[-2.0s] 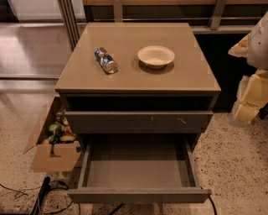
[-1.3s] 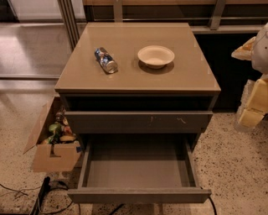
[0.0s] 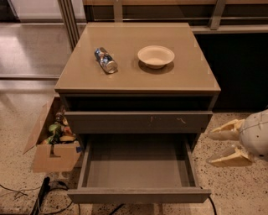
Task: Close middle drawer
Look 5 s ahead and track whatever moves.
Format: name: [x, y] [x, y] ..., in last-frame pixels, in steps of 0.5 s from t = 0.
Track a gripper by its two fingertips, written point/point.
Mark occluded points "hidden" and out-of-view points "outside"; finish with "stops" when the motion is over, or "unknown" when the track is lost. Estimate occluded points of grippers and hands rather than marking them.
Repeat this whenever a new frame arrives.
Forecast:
robot gripper: [209, 135]/[207, 161] [204, 145]/[203, 155] [198, 154]/[198, 158] [191, 163]/[191, 166] [187, 171]/[188, 174] [187, 173]/[187, 176] [184, 175]/[184, 178] [180, 188]/[180, 193] [175, 197]/[175, 200] [169, 200]/[169, 203] [167, 200]/[167, 203]

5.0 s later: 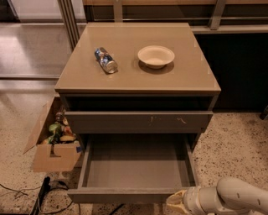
gray middle drawer: [139, 169] [139, 169] [138, 166] [138, 161] [138, 155] [139, 150] [138, 147] stops
robot gripper: [167, 200]/[167, 203] [166, 200]/[166, 203] [166, 194]/[163, 209] [163, 183]/[159, 208] [158, 172]/[156, 187] [154, 160]/[153, 165] [153, 152]/[153, 155] [153, 152]/[153, 155] [155, 149]/[152, 162] [165, 151]/[164, 187] [167, 152]/[168, 194]

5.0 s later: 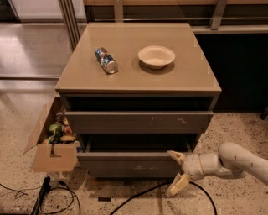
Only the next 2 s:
gray middle drawer: [138, 147] [138, 147] [138, 147] [138, 144] [138, 140]
robot gripper: [167, 152]/[168, 194] [163, 159]/[164, 197] [165, 167]/[165, 200] [165, 154]/[161, 185] [166, 133]/[157, 168]

